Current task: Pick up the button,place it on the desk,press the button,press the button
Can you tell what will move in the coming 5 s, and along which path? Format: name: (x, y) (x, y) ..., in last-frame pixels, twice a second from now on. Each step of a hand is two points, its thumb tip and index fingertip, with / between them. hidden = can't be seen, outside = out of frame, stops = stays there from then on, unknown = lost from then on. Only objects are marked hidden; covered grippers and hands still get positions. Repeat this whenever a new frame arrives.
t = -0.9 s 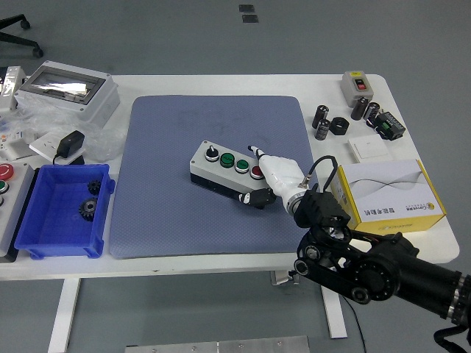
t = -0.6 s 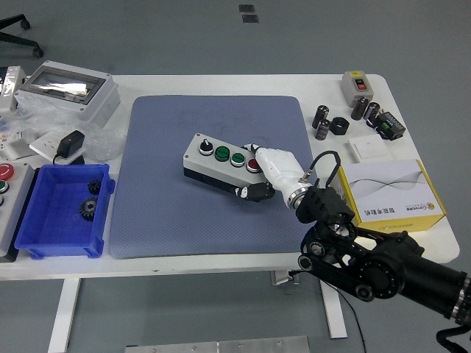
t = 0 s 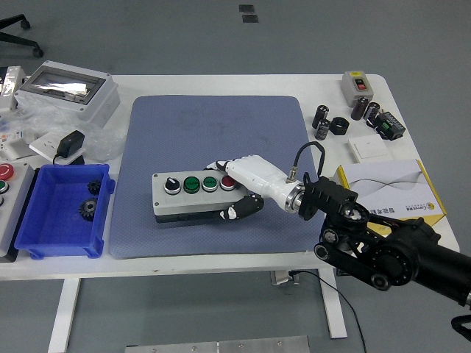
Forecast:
grey push-button control box: (200, 195) (212, 192) (219, 192) (222, 191) (224, 195) (219, 197) stops
right robot hand: (220, 215)/(205, 169) (226, 212)/(219, 167) (232, 212)/(225, 168) (235, 211)/(228, 167) (236, 213)/(232, 169) (230, 210)/(232, 162) (228, 209)/(233, 159) (244, 182)/(249, 130) (266, 181)/(265, 135) (266, 190)/(254, 169) (261, 190)/(246, 182)

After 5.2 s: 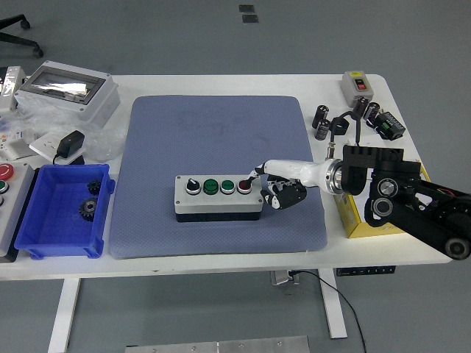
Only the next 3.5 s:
right robot hand: (262, 192)/(247, 183) (260, 171)/(242, 160) (319, 136)/(311, 119) (385, 119)/(381, 100) (425, 113)/(415, 97) (446, 113)/(431, 99) (461, 111)/(441, 99) (463, 109)/(441, 97)

